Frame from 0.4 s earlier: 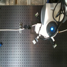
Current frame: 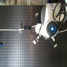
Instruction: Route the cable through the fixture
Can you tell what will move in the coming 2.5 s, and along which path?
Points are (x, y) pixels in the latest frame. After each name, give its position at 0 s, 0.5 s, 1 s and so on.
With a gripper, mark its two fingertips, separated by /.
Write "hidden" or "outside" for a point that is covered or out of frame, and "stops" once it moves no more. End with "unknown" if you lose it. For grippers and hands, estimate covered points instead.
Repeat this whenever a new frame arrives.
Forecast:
white cable: (37, 25) (37, 24) (36, 24) (36, 23) (36, 22) (36, 22)
robot's right gripper: (44, 31)/(44, 31) (43, 29)/(44, 29) (42, 29)/(42, 29) (41, 29)/(41, 29) (41, 27)/(42, 27) (41, 26)/(41, 26)

